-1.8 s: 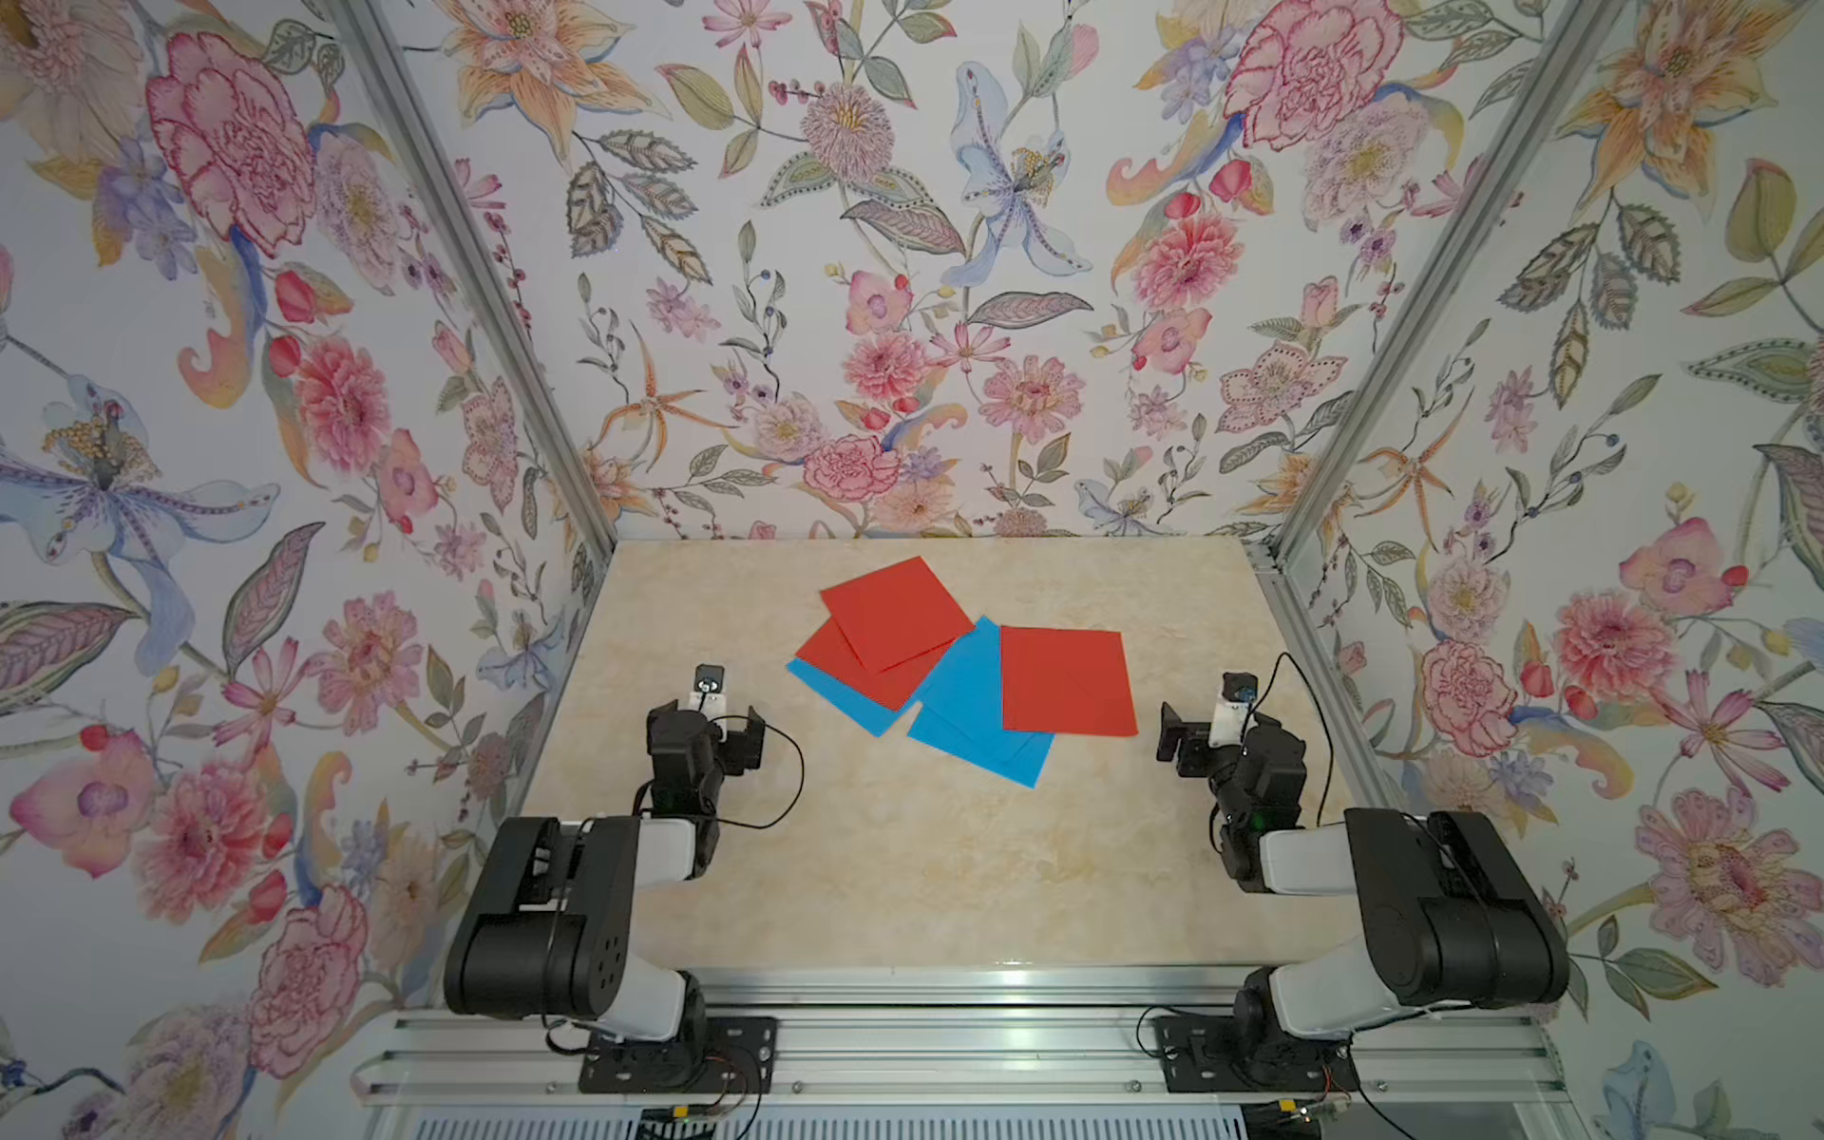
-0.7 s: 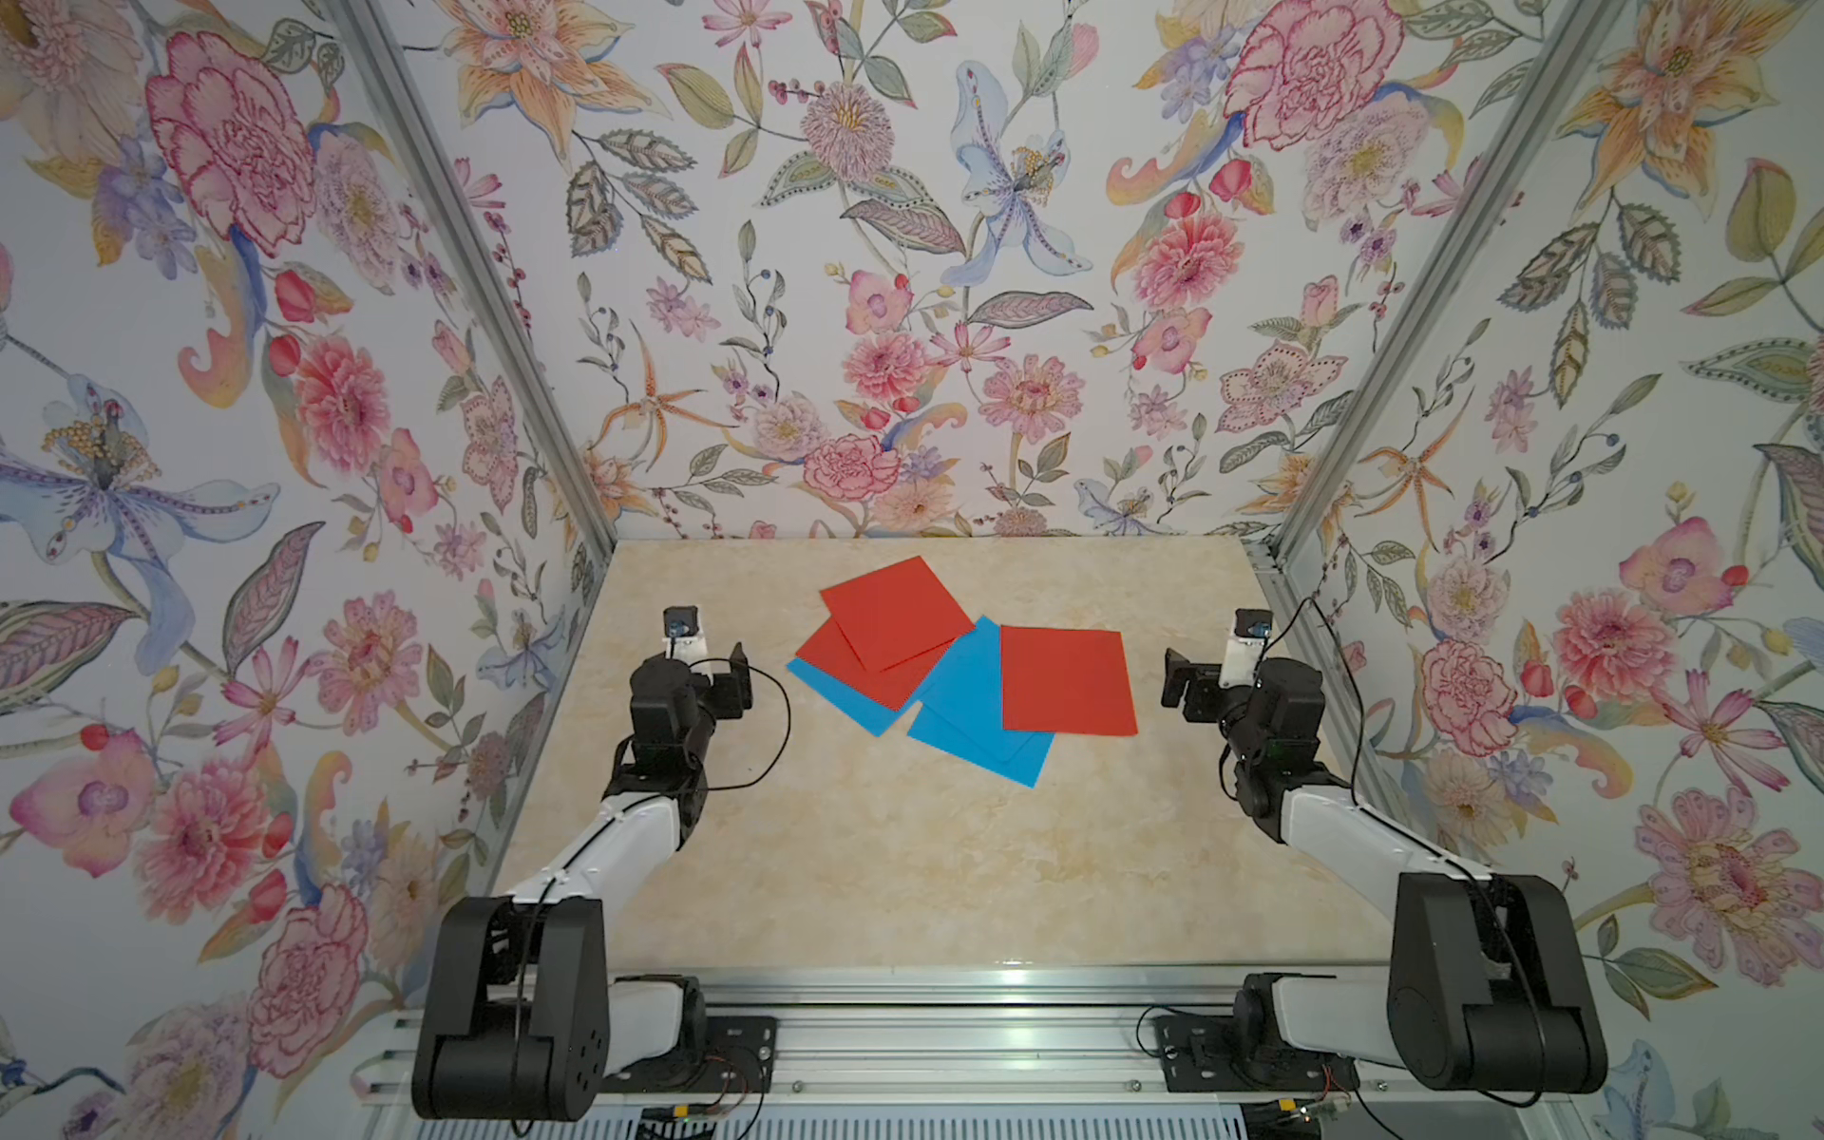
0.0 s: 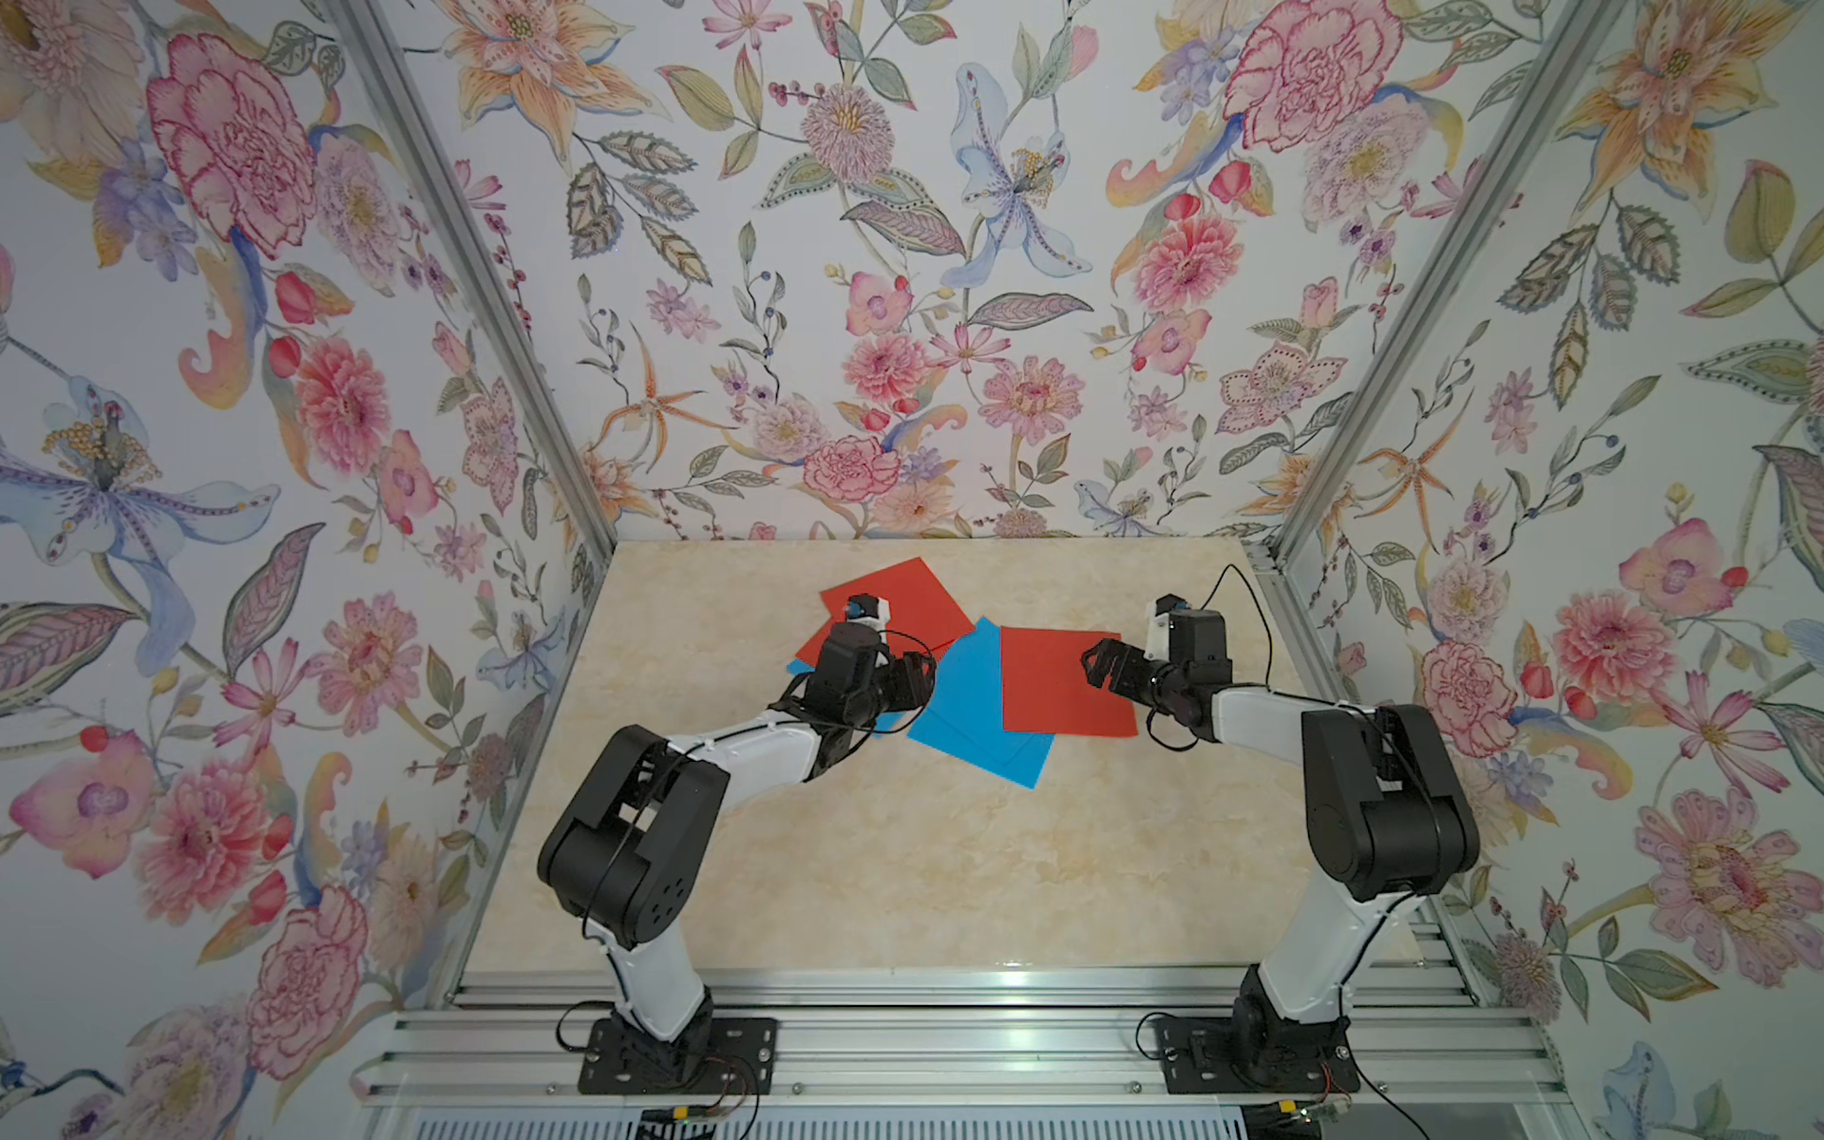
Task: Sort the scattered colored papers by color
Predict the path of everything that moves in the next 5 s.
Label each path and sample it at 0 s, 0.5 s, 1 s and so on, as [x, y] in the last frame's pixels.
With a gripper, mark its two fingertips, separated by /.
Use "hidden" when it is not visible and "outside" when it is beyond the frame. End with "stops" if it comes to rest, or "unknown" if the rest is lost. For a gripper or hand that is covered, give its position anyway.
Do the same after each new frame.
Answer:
red paper square: [1066, 681] [1066, 681] [1066, 681] [1068, 679] [1069, 678] [1069, 674] [1066, 671] [1061, 671] [1060, 671] [1018, 652] [929, 724]
robot's left gripper: [901, 667]/[934, 663] [949, 684]/[975, 680] [976, 700]/[1002, 692] [1011, 725]/[1036, 713] [1006, 724]/[1034, 711] [1008, 718]/[1038, 705] [1014, 702]/[1046, 690] [997, 686]/[1015, 680] [1003, 687]/[1003, 687] [1004, 631]/[1004, 631] [870, 779]/[870, 779]
robot's right gripper: [1084, 657]/[1135, 676] [1073, 651]/[1115, 672] [1068, 651]/[1115, 675] [1067, 651]/[1114, 675] [1066, 651]/[1113, 675] [1066, 651]/[1113, 674] [1064, 650]/[1110, 674] [1062, 651]/[1108, 674] [1041, 659]/[1090, 676] [1058, 628]/[1118, 639] [1039, 696]/[1099, 701]

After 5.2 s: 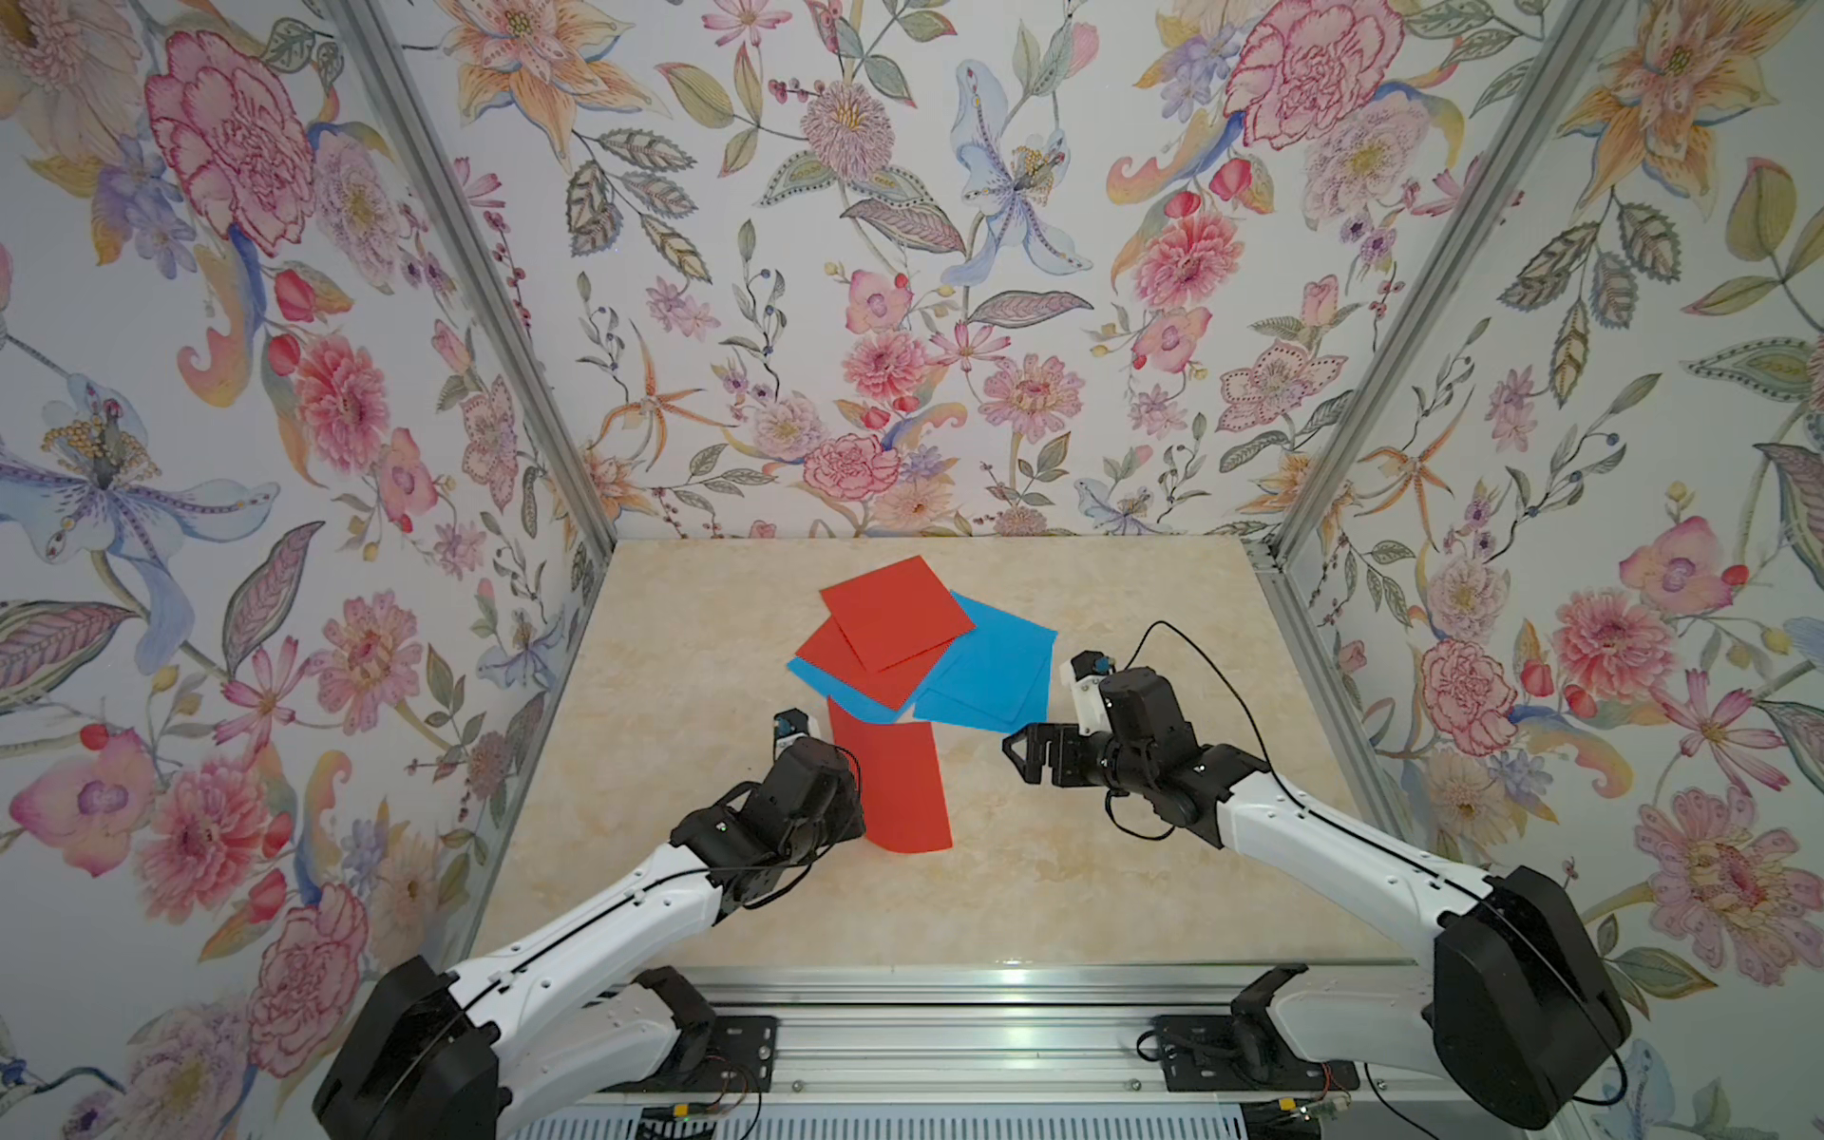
red paper square: [889, 781] [892, 838] [877, 848] [868, 850] stops
robot's left gripper: [849, 798]/[849, 798] [827, 851]/[827, 851] [812, 864]/[812, 864] [806, 869]/[806, 869] [797, 875]/[816, 868] [763, 788]/[811, 780] [780, 704]/[822, 697] [825, 637]/[862, 629] [829, 637]/[863, 629] stops
robot's right gripper: [1006, 744]/[1065, 744] [931, 794]/[987, 786] [887, 820]/[943, 809] [867, 814]/[922, 804] [860, 814]/[915, 804] [863, 816]/[919, 806] [880, 704]/[939, 697] [916, 619]/[965, 623] stops

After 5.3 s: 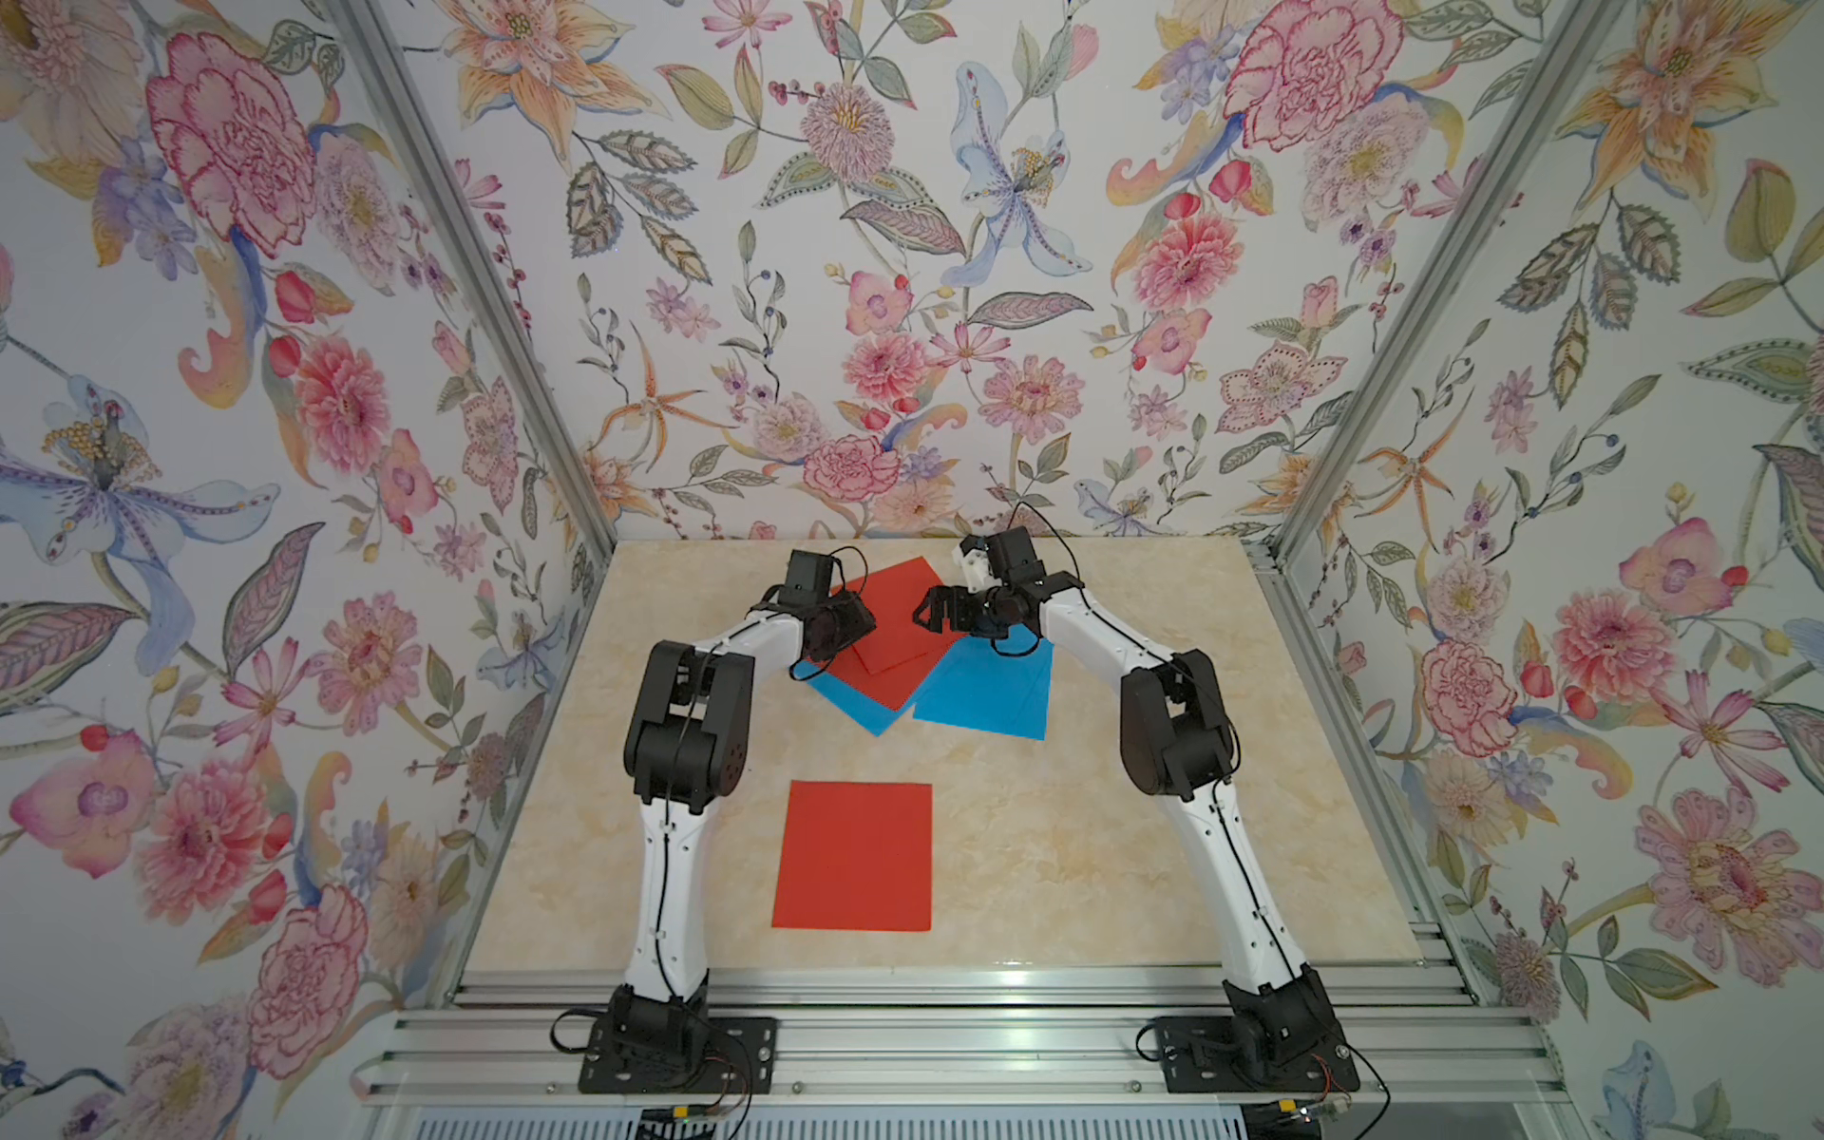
red paper square: [895, 613] [895, 613] [895, 613] [895, 613] [904, 608] [929, 630] [948, 689] [932, 696] [934, 686] [923, 718] [916, 777]
blue paper square: [986, 661] [986, 661] [986, 661] [986, 661] [988, 665] [997, 680] [1008, 703] [1007, 713] stops
robot's left gripper: [846, 636]/[872, 618] [848, 636]/[865, 613] [854, 631]/[870, 610] [863, 631]/[865, 630] [867, 632]/[867, 632] [930, 566]/[930, 566] [895, 703]/[895, 703] [900, 693]/[900, 693] [905, 682]/[905, 682] [901, 669]/[901, 669] [875, 782]/[875, 782]
robot's right gripper: [912, 617]/[959, 623] [912, 617]/[959, 623] [912, 617]/[959, 623] [912, 618]/[958, 624] [912, 622]/[959, 626] [982, 593]/[1042, 593] [1018, 666]/[1081, 667] [968, 717]/[1027, 715] [967, 717]/[1028, 712] [986, 741]/[1048, 739] [993, 735]/[1055, 734]

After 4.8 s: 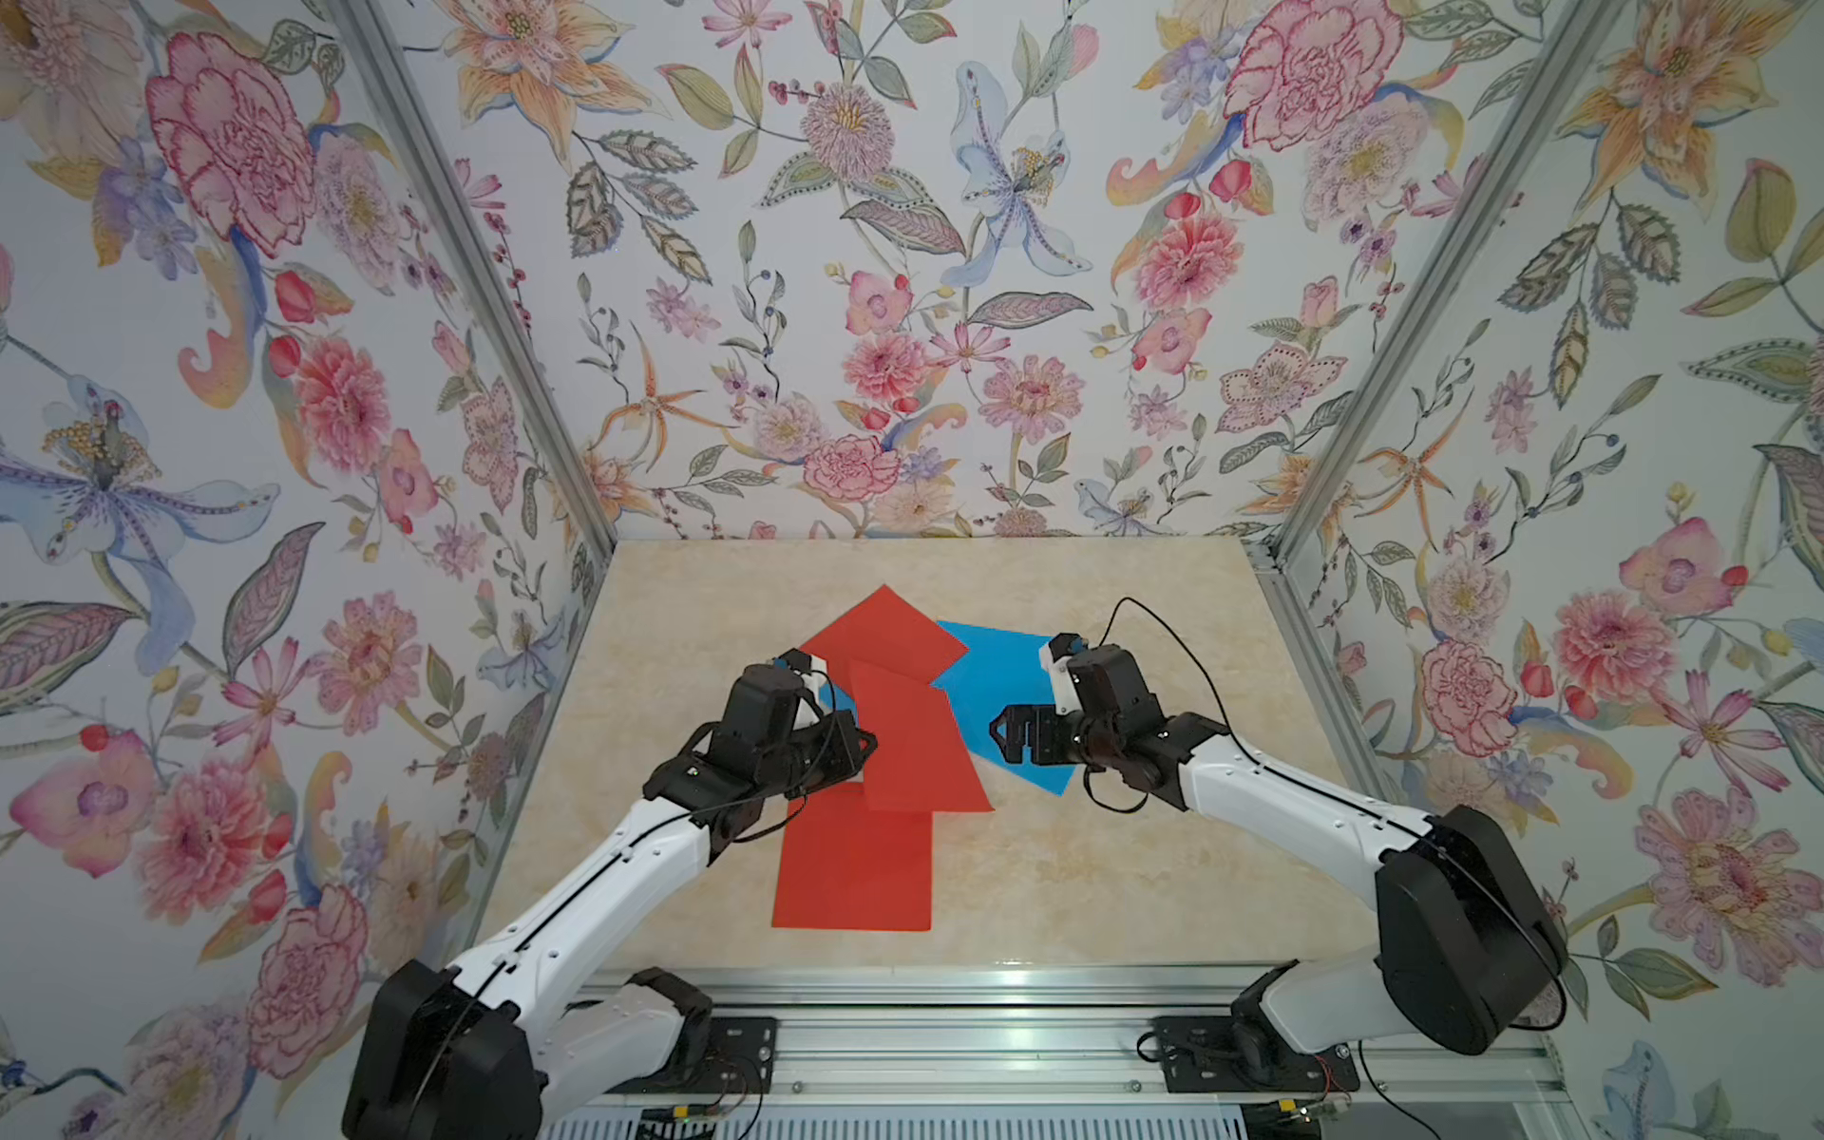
red paper square: [915, 744] [918, 826] [900, 849] [892, 846] [885, 845] [878, 844] [875, 844] [875, 844] [874, 844] stops
robot's left gripper: [877, 741]/[877, 741] [880, 813]/[880, 813] [856, 834]/[856, 834] [851, 830]/[851, 830] [846, 832]/[846, 832] [839, 829]/[839, 829] [834, 826]/[834, 826] [834, 826]/[834, 826] [833, 829]/[833, 829] [832, 830]/[832, 830] [799, 805]/[840, 801]
robot's right gripper: [991, 729]/[1053, 727] [985, 747]/[1046, 746] [947, 779]/[1005, 774] [926, 796]/[983, 788] [917, 800]/[973, 792] [907, 801]/[962, 792] [899, 803]/[954, 794] [884, 810]/[939, 799] [874, 816]/[929, 805] stops

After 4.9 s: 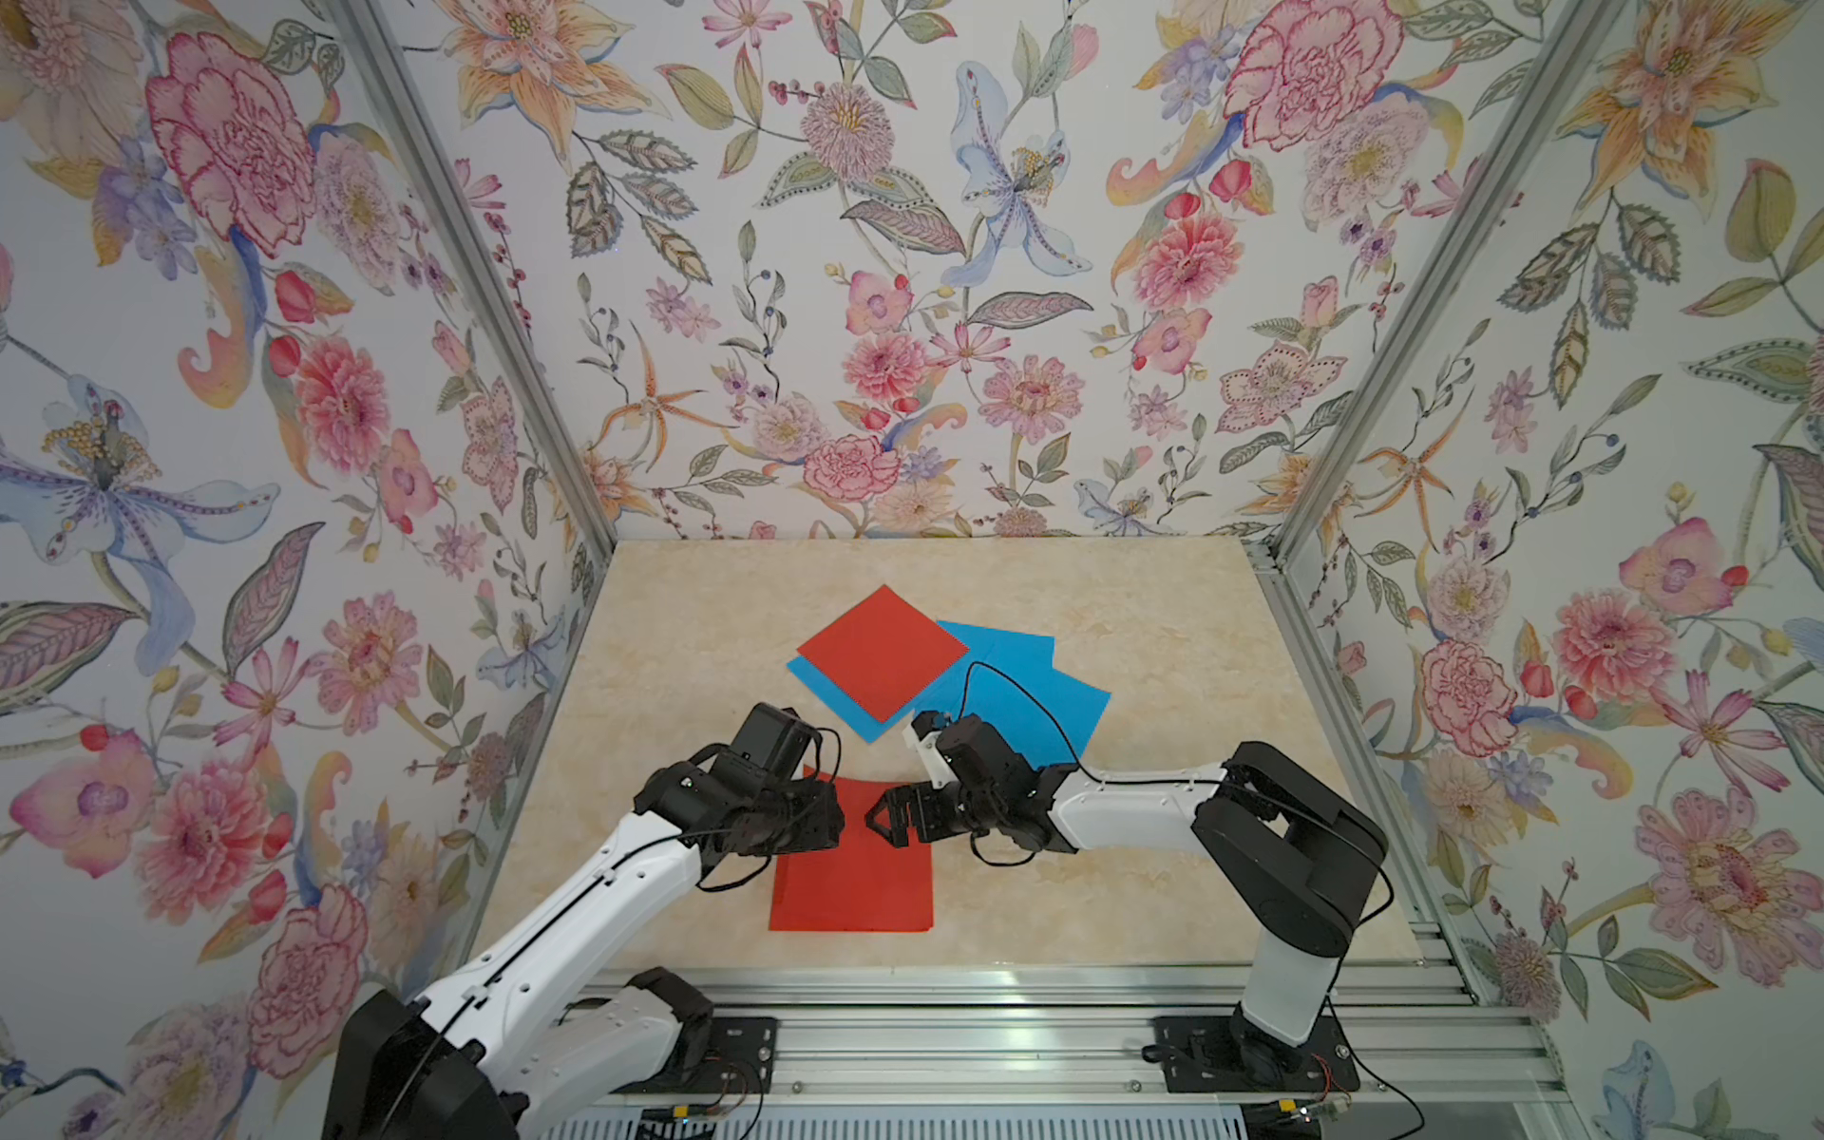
robot's left gripper: [804, 828]/[843, 823] [791, 717]/[834, 714] [815, 673]/[846, 661] [825, 669]/[854, 656] [825, 671]/[853, 657] [826, 677]/[853, 663] [826, 676]/[852, 660] [829, 680]/[851, 658] [838, 681]/[857, 656] [849, 677]/[862, 659] [856, 678]/[857, 676]
robot's right gripper: [867, 821]/[921, 809] [856, 787]/[912, 772] [896, 642]/[945, 643] [890, 638]/[936, 641] stops

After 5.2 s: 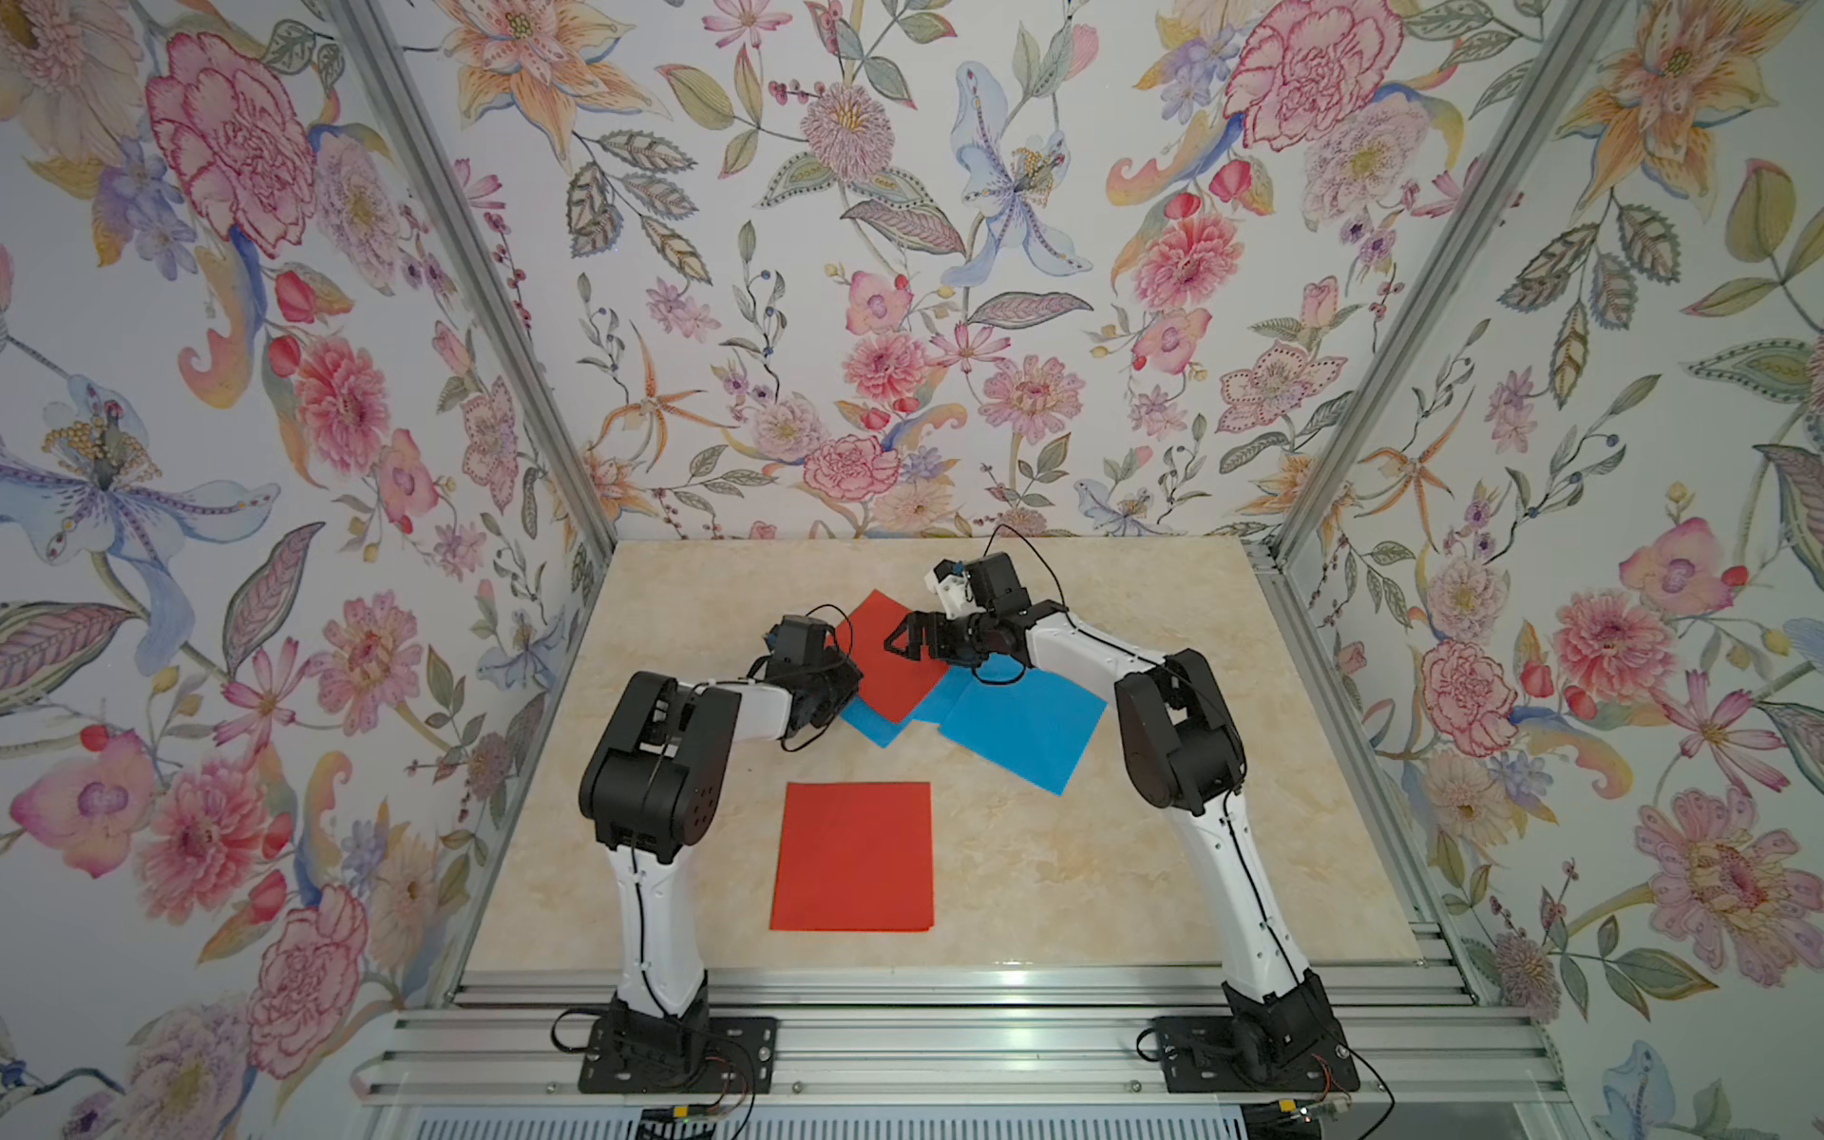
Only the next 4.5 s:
red paper square: [886, 653] [901, 644] [918, 641] [955, 726] [939, 816] [920, 829] [902, 842] [890, 848] [879, 848] [867, 846]
blue paper square: [1026, 715] [1028, 717] [1031, 720] [1060, 738] stops
robot's left gripper: [856, 680]/[856, 679] [867, 635]/[867, 635] [905, 639]/[905, 639] [936, 733]/[936, 733] [901, 808]/[902, 808] [891, 802]/[891, 802] [870, 823]/[870, 823] [857, 827]/[857, 827] [847, 829]/[847, 829] [832, 824]/[832, 824]
robot's right gripper: [884, 645]/[928, 651] [889, 648]/[935, 650] [978, 580]/[1041, 577] [1000, 709]/[1060, 709] [988, 740]/[1046, 738] [953, 762]/[1009, 756] [943, 768]/[998, 761] [934, 786]/[988, 777] [924, 793]/[978, 783] [918, 804]/[971, 794]

